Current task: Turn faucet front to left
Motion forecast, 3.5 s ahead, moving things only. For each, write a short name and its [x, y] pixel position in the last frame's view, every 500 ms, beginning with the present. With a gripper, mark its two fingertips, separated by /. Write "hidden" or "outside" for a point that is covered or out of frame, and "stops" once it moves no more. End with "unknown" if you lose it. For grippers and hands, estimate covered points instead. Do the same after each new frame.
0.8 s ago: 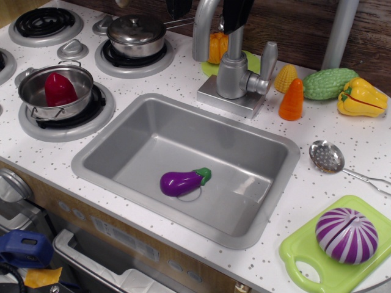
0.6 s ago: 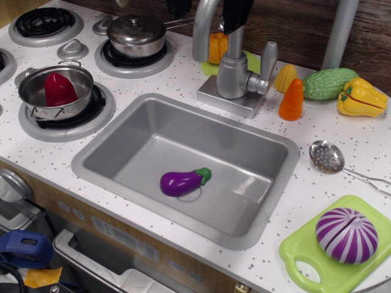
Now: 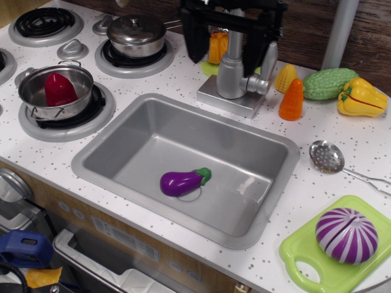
gray toy faucet: [227, 54] [227, 53] [227, 52] [227, 51] [227, 49] [227, 47] stops
black robot gripper: [196, 62]/[248, 77] [212, 69]/[258, 84] [198, 62]/[239, 78] [184, 55]/[220, 72] [176, 48]/[208, 65] [176, 37]/[206, 55] [177, 32]/[205, 49] [177, 43]/[204, 62]

